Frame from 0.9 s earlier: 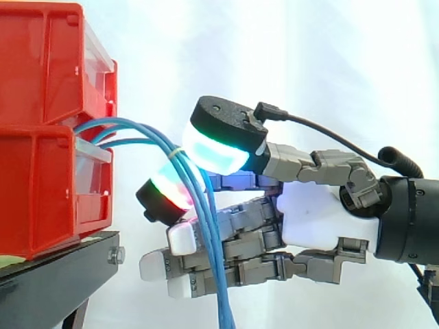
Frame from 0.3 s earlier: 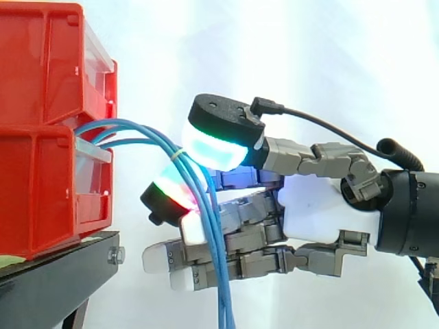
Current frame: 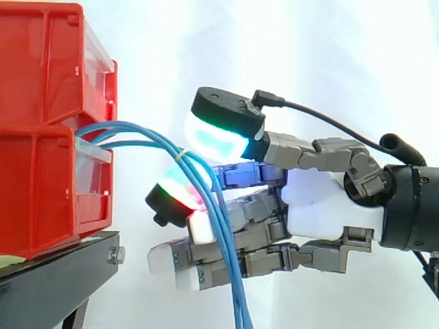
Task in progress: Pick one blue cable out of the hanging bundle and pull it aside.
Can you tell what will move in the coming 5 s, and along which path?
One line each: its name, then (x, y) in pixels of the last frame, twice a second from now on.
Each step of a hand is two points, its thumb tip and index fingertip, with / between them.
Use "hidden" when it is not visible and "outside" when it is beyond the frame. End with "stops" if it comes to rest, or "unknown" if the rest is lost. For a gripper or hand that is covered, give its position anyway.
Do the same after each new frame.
single blue cable: (219, 195) (222, 192) (225, 190) (231, 186) (240, 179) (241, 178) (243, 178) (242, 179) (242, 180) (265, 173) (279, 169)
tied pair of blue cables: (207, 195) (212, 193) (217, 191) (224, 186) (235, 180) (235, 182) (235, 185) (235, 184) (235, 184) (217, 189) (196, 194)
five-fingered robot hand: (202, 145)/(183, 175) (204, 150)/(186, 173) (206, 154)/(188, 170) (209, 151)/(193, 167) (212, 140)/(199, 162) (216, 134)/(201, 161) (219, 128)/(203, 160) (214, 135)/(202, 162) (214, 138)/(204, 163) (245, 142)/(232, 163) (263, 145)/(249, 164)

